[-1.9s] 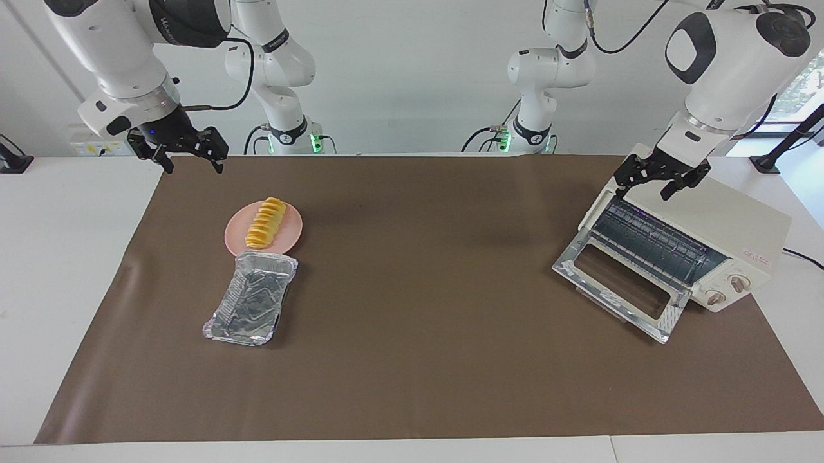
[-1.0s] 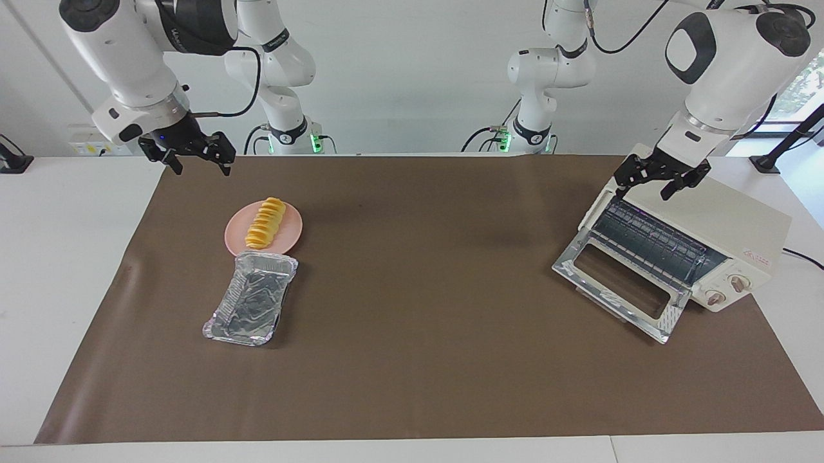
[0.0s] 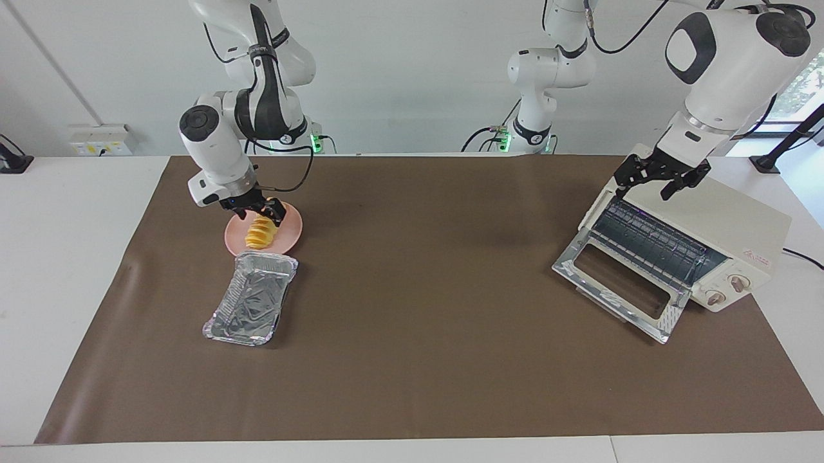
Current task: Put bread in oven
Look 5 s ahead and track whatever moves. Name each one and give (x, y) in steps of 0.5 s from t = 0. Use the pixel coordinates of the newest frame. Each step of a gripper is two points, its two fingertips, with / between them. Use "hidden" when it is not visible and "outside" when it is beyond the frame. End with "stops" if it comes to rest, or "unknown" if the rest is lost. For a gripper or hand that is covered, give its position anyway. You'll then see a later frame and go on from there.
yellow ridged bread loaf: (265, 223) (265, 223) (265, 223) (264, 223) (261, 220) (252, 219) (240, 237) (249, 291) (253, 298) (249, 301) (249, 302)
robot's right gripper: (245, 217)/(277, 224) (247, 215)/(276, 222) (249, 215)/(278, 222) (257, 219)/(276, 224) (264, 219)/(270, 220) (256, 212)/(260, 213) (235, 247)/(240, 248) (250, 286)/(254, 286) (251, 290)/(263, 292) (224, 288)/(261, 290) (196, 283)/(232, 285)

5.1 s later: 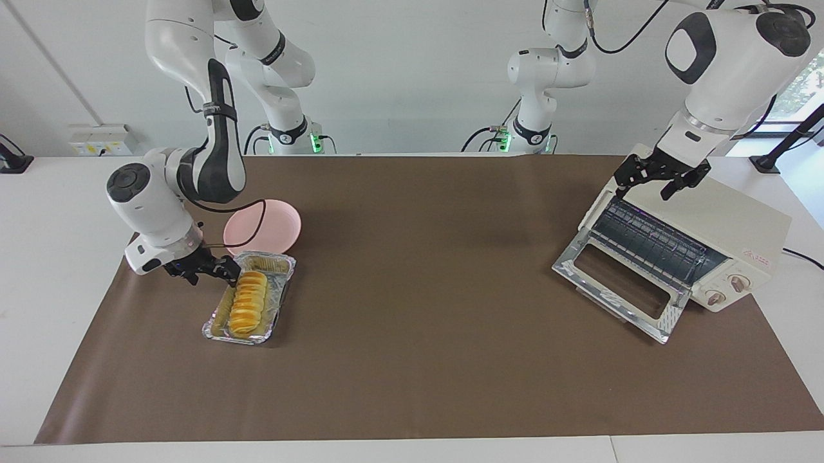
yellow ridged bread loaf: (249, 302) (249, 302) (240, 301) (238, 311) (311, 306) (387, 298) (413, 299) stops
aluminium foil tray: (250, 298) (250, 298) (241, 297) (242, 305) (318, 299) (397, 292) (422, 293) stops
robot's left gripper: (622, 195)/(664, 196) (622, 195)/(664, 196) (622, 195)/(664, 196) (622, 195)/(664, 196) (622, 195)/(664, 196) (622, 195)/(664, 196) (622, 195)/(664, 196) (622, 195)/(664, 196) (622, 195)/(664, 196) (621, 194)/(663, 195) (586, 195)/(628, 196)
robot's right gripper: (196, 282)/(232, 284) (202, 281)/(230, 282) (213, 282)/(223, 283) (217, 287)/(217, 287) (282, 287)/(282, 287) (385, 276)/(386, 276) (391, 283)/(396, 283) (355, 268)/(388, 268) (259, 227)/(301, 229) (197, 180)/(241, 184) (188, 173)/(233, 179)

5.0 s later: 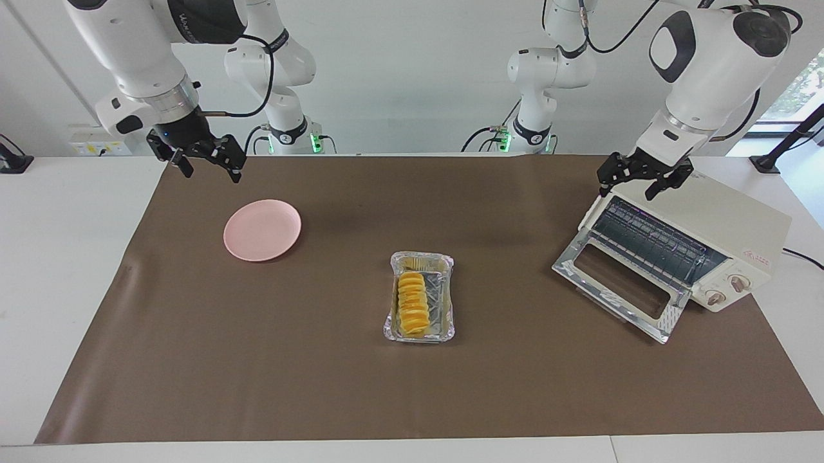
yellow ridged bread loaf: (412, 302) (412, 302) (412, 302) (412, 302) (412, 302) (412, 302) (415, 302) (437, 301) (485, 292) (607, 284) (630, 277)
aluminium foil tray: (420, 297) (420, 297) (420, 297) (420, 297) (420, 297) (420, 297) (422, 297) (446, 294) (494, 286) (611, 276) (631, 268)
robot's left gripper: (584, 196)/(626, 196) (456, 246)/(497, 240) (383, 292)/(421, 285) (368, 280)/(404, 275) (374, 285)/(399, 281) (376, 288)/(399, 283) (389, 291)/(393, 290) (415, 292)/(415, 291) (484, 287)/(485, 286) (592, 292)/(593, 292) (616, 288)/(616, 287)

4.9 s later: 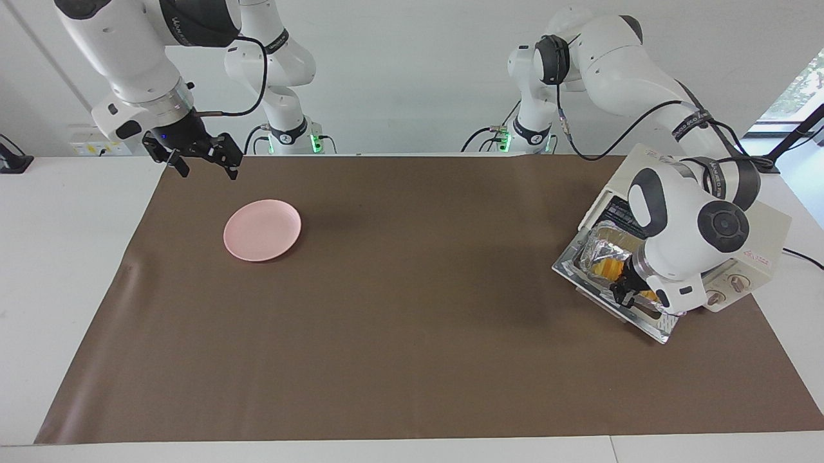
yellow ridged bread loaf: (630, 278) (644, 266) (656, 254) (654, 253) (654, 251) stops
aluminium foil tray: (630, 269) (645, 260) (658, 252) stops
robot's left gripper: (615, 289)/(615, 288) (632, 274)/(632, 273) (638, 260)/(639, 260) (637, 257)/(637, 257) (637, 255)/(638, 255) (637, 257)/(639, 255) (628, 269)/(647, 245) (624, 275)/(647, 248) (614, 270)/(643, 247) (627, 233)/(664, 218) (638, 194)/(676, 184)

